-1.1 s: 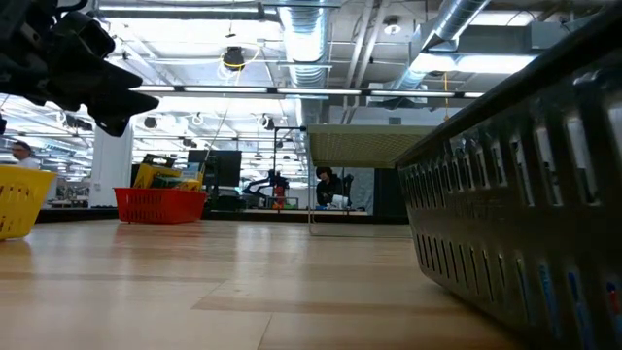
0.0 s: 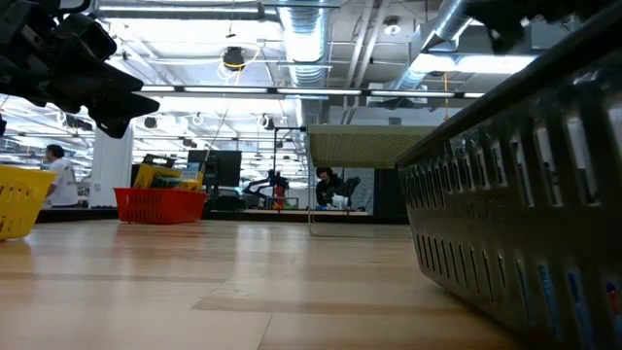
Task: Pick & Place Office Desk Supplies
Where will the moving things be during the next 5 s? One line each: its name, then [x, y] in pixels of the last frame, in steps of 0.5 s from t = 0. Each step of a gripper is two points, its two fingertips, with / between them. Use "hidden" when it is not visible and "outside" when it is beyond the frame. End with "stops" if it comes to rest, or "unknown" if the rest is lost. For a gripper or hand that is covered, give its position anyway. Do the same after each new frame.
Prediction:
robot's right gripper: outside [520, 48]/[495, 70] [524, 63]/[500, 81] [524, 53]/[501, 74] stops

